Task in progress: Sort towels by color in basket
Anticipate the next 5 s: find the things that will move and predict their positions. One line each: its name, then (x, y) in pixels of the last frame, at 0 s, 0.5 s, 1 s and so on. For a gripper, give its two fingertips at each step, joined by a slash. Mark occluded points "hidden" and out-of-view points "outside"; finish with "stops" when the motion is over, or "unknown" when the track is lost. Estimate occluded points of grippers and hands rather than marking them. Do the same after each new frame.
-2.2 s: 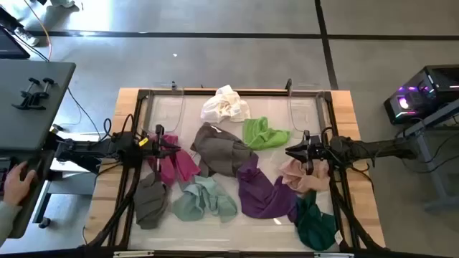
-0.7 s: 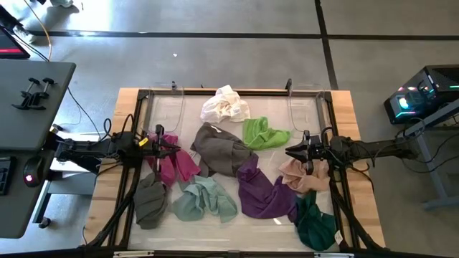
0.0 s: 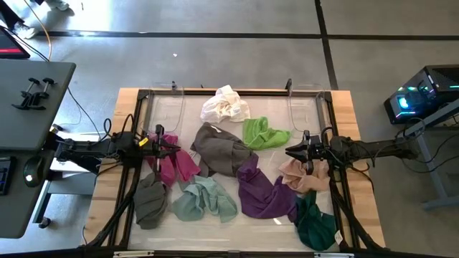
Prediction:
peach towel: (305, 175) (305, 175) (305, 175) (305, 175) (305, 175) (305, 175) (302, 172) (284, 158) (258, 146) (254, 148) (251, 151)
robot's left gripper: (181, 148)/(181, 150) (181, 149)/(181, 150) (178, 140)/(178, 141) (182, 138)/(182, 138) (187, 142)/(187, 142) (193, 148)/(193, 148) (207, 154)/(207, 154) (226, 165)/(226, 165) (248, 177)/(248, 179) (247, 158)/(244, 164) (242, 141)/(240, 148)
robot's right gripper: (286, 152)/(285, 150) (287, 139)/(288, 137) (292, 141)/(292, 138) (288, 150)/(289, 143) (293, 166)/(300, 156) (298, 172)/(304, 164) (296, 170)/(297, 168) (278, 154)/(278, 154) (253, 135)/(253, 135) (244, 141)/(244, 141) (245, 149)/(245, 148)

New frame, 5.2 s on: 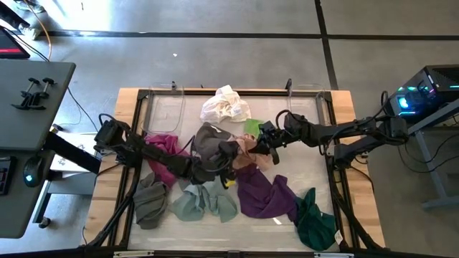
peach towel: (249, 152) (248, 152) (248, 153) (237, 150) (207, 115) (173, 85) (169, 99) (166, 112) (166, 115) stops
lime green towel: (264, 134) (264, 134) (264, 134) (262, 138) (264, 144) stops
robot's left gripper: (243, 140)/(241, 147) (244, 140)/(243, 144) (243, 148)/(243, 148) (234, 146)/(234, 146) (201, 110)/(201, 110) (158, 75)/(158, 75) (160, 99)/(160, 99) (161, 113)/(161, 113) (157, 110)/(163, 114) (151, 100)/(159, 106) (183, 106)/(188, 111)
robot's right gripper: (246, 151)/(246, 151) (247, 152)/(246, 152) (247, 154)/(246, 150) (257, 143)/(256, 134) (257, 153)/(258, 143) (253, 157)/(254, 147) stops

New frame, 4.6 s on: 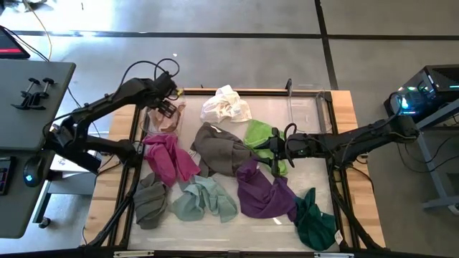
white towel: (225, 106) (225, 106) (225, 106) (225, 106) (225, 106) (225, 106) (225, 106) (225, 106) (224, 108) (222, 108) (213, 97)
robot's left gripper: (155, 99)/(163, 105) (182, 107)/(187, 112) (167, 110)/(171, 112) (167, 111)/(172, 114) (166, 104)/(173, 108) (190, 100)/(196, 107) (216, 100)/(222, 106) (217, 100)/(225, 107) (218, 108)/(223, 113) (219, 112)/(220, 113) (212, 101)/(212, 102)

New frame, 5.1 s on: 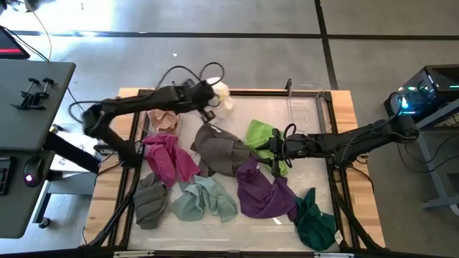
peach towel: (164, 116) (164, 116) (165, 118) (173, 119) (178, 120) (176, 120) stops
white towel: (212, 95) (163, 88) (158, 108) (165, 111) (169, 113) stops
clear plastic bin: (163, 110) (163, 111) (164, 112) (172, 113) (177, 113) (175, 113) stops
robot's left gripper: (204, 98)/(204, 98) (147, 95)/(147, 95) (164, 109)/(164, 109) (176, 111)/(179, 115) (166, 110)/(172, 117) (165, 107)/(173, 114) (154, 103)/(164, 108) (149, 119)/(156, 122) (153, 114)/(153, 115) (160, 105)/(160, 105) (175, 113)/(175, 113)

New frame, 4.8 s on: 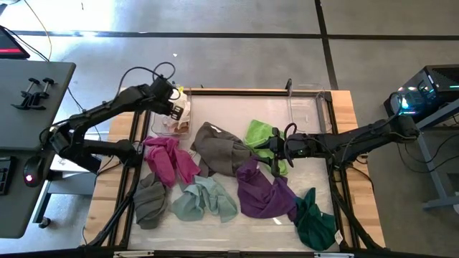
robot's left gripper: (171, 109)/(171, 109) (179, 119)/(179, 119) (179, 117)/(183, 119) (175, 101)/(181, 104) (172, 102)/(176, 105) (178, 113)/(182, 117) (167, 107)/(174, 114) (159, 100)/(167, 107) (159, 102)/(168, 109) (169, 97)/(178, 104) (189, 113)/(197, 123)
robot's right gripper: (254, 158)/(254, 149) (254, 158)/(254, 149) (254, 159)/(254, 149) (254, 158)/(254, 149) (254, 158)/(254, 149) (254, 158)/(254, 149) (254, 158)/(254, 149) (254, 159)/(254, 149) (254, 158)/(254, 149) (254, 158)/(254, 149) (240, 155)/(242, 145)

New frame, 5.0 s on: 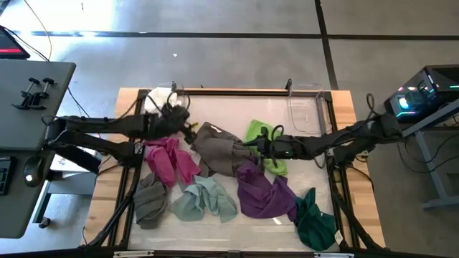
dark gray towel: (220, 150) (220, 150) (219, 149) (221, 144) (244, 118) (271, 106) (293, 113) (310, 117) stops
robot's left gripper: (189, 113)/(197, 123) (187, 131)/(196, 140) (188, 135)/(197, 144) stops
robot's right gripper: (240, 155)/(242, 145) (223, 158)/(224, 145) (218, 158)/(219, 150) (221, 148)/(221, 147) (243, 116)/(243, 115) (307, 87)/(309, 86) (307, 96)/(308, 95) (299, 102)/(300, 102) (304, 101)/(307, 99) (304, 100)/(313, 96) (304, 109)/(304, 109)

